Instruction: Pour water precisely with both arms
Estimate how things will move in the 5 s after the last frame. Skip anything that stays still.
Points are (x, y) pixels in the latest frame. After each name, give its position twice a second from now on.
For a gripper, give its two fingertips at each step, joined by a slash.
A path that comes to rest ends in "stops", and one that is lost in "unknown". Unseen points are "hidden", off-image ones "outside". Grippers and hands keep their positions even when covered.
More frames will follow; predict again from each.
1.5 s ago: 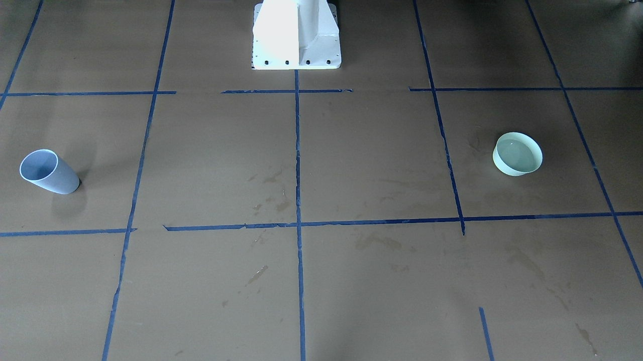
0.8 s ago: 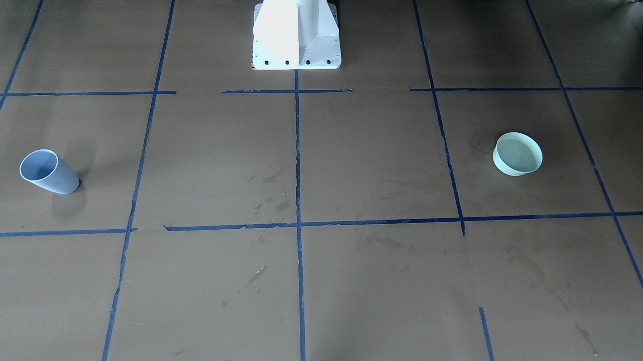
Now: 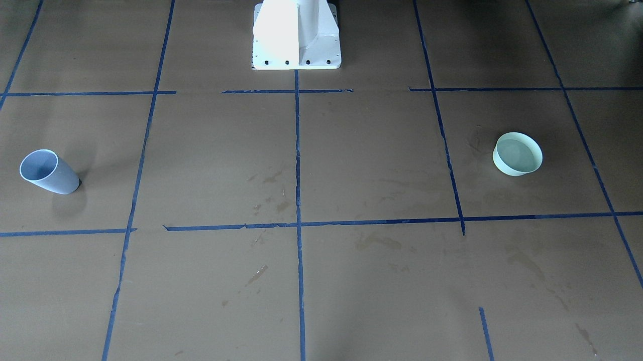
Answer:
pale green bowl: (517, 153) (517, 153) (517, 153) (517, 153) (517, 153) (517, 153) (517, 153) (517, 154) (495, 157) (435, 152) (376, 147)
robot's left gripper: outside outside outside/(639, 91) (623, 121)/(590, 119) (576, 145)/(545, 145) (558, 154)/(530, 155) (546, 156)/(529, 156) (537, 157)/(532, 157) (522, 158)/(521, 158) (478, 159)/(477, 159) (407, 150)/(406, 150)

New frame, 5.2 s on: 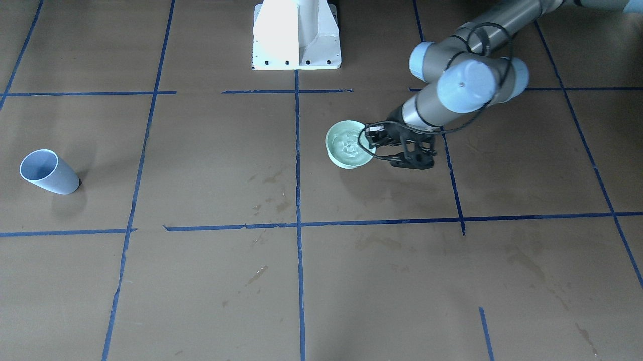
pale green bowl: (350, 144) (319, 152) (298, 157) stops
robot's left gripper: (378, 147)/(377, 147) (332, 154)/(331, 154) (317, 159)/(316, 159) (315, 160)/(314, 160) (319, 161)/(318, 161) (323, 161)/(315, 161) (332, 152)/(300, 149) (348, 141)/(316, 138) (362, 139)/(330, 135) (371, 136)/(339, 132) (383, 134)/(349, 130)
robot's right gripper: outside outside outside outside outside outside outside outside (54, 117)/(14, 124) (67, 121)/(29, 125) (71, 125)/(31, 128)

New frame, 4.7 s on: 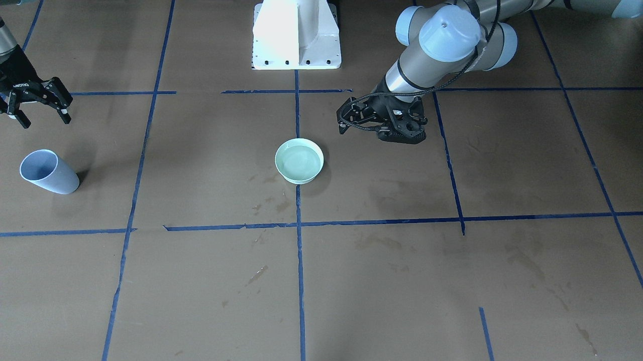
robot's left gripper: (377, 135)/(343, 131) (384, 133)/(350, 129) (385, 132)/(351, 127) (385, 131)/(351, 127) (386, 131)/(352, 127) (390, 129)/(355, 125) (395, 129)/(360, 125) (401, 128)/(367, 124) (405, 129)/(370, 125) stops
robot's right gripper: (69, 122)/(31, 126) (72, 129)/(32, 131) (70, 134)/(33, 134) (64, 139)/(25, 139) (64, 145)/(23, 144) (70, 151)/(30, 150) (79, 156)/(39, 155) (82, 159)/(43, 158) (79, 161)/(39, 160) (72, 167)/(32, 165) (72, 170)/(32, 168)

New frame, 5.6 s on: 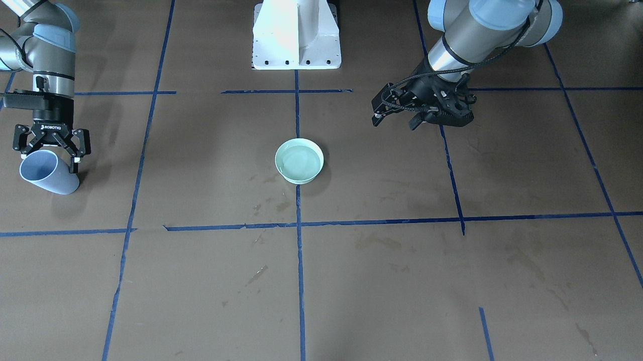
light blue cup: (49, 171) (48, 172) (48, 172) (50, 172) (61, 172) (71, 171) (123, 163) (202, 149) (221, 149) (235, 149) (248, 150)
robot's left gripper: (408, 128)/(374, 124) (408, 126)/(374, 122) (409, 126)/(375, 122) (411, 126)/(377, 122) (414, 125)/(380, 121) (418, 125)/(384, 122) (422, 123)/(389, 121) (429, 118)/(396, 116) (431, 117)/(399, 115) stops
robot's right gripper: (73, 173)/(33, 171) (77, 176)/(36, 174) (75, 178)/(36, 175) (67, 181)/(32, 178) (67, 180)/(30, 178) (104, 177)/(66, 178) (163, 168)/(126, 171) (222, 156)/(186, 157) (250, 146)/(217, 144) (254, 154)/(224, 152) (259, 161)/(234, 158)

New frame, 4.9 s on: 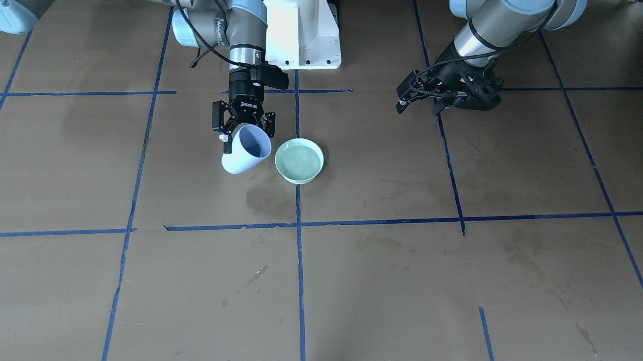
light blue cup: (246, 149) (253, 154) (258, 157) (258, 156) (259, 152) (261, 148) (262, 146) (263, 143) (263, 143) (263, 145) (233, 146)
robot's right gripper: (258, 158)/(232, 156) (266, 164)/(244, 160) (267, 163)/(253, 157) (262, 162)/(255, 153) (261, 157)/(260, 147) (259, 155)/(261, 144) (257, 154)/(262, 142) (263, 151)/(264, 138) (270, 152)/(260, 142) (273, 152)/(250, 148) (252, 154)/(220, 154)

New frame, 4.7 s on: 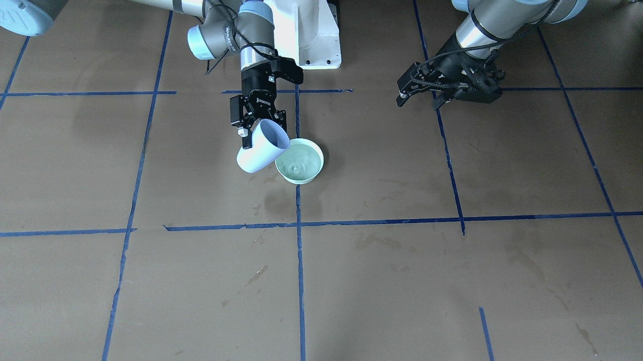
light blue cup: (263, 145) (210, 147) (158, 150) (108, 156) (58, 162) (23, 167) (26, 170) (29, 173) (31, 173) stops
robot's right gripper: (269, 152)/(241, 151) (234, 153)/(201, 155) (176, 156)/(141, 159) (98, 164)/(62, 165) (58, 171)/(23, 170) (42, 173)/(8, 172) (45, 176)/(12, 174) (51, 179)/(18, 178) (55, 177)/(16, 175) (54, 174)/(14, 173) (44, 164)/(2, 163)

